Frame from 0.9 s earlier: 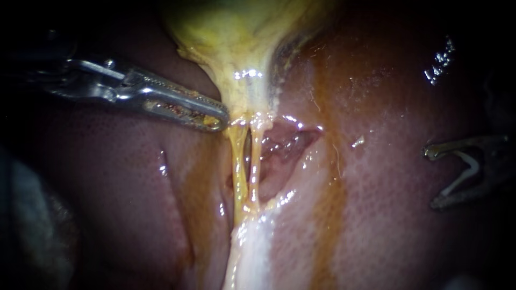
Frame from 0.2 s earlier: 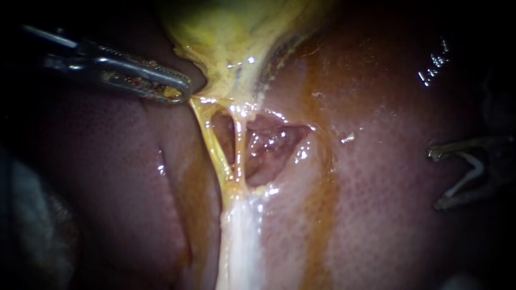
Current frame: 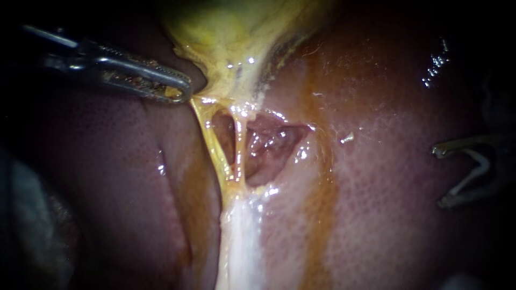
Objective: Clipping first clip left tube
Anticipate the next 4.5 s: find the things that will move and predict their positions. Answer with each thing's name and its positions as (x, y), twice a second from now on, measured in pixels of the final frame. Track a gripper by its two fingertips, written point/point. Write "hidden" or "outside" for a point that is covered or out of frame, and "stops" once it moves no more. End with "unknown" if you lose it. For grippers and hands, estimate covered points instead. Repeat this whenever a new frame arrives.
white surgical clip: (467, 171) (399, 175) (309, 176) (261, 169) (253, 170) (238, 176) (220, 187) (215, 197) stops
yellow cystic duct: (215, 151) (216, 151) (216, 151) (216, 150) (217, 150) (217, 150) (212, 156) (208, 162) stops
left gripper: (192, 89)/(189, 97) (193, 90)/(190, 97) (195, 90)/(191, 97) (196, 90)/(192, 97) (196, 90)/(193, 97) (196, 91)/(193, 98) (197, 92)/(193, 99) (196, 96)/(192, 103) stops
right gripper: (434, 150)/(440, 205) (361, 157)/(366, 216) (270, 161)/(266, 214) (230, 155)/(220, 200) (225, 157)/(217, 198) (210, 163)/(203, 203) (190, 176)/(183, 218) (181, 189)/(177, 227) (177, 202)/(176, 217) (179, 203)/(179, 213)

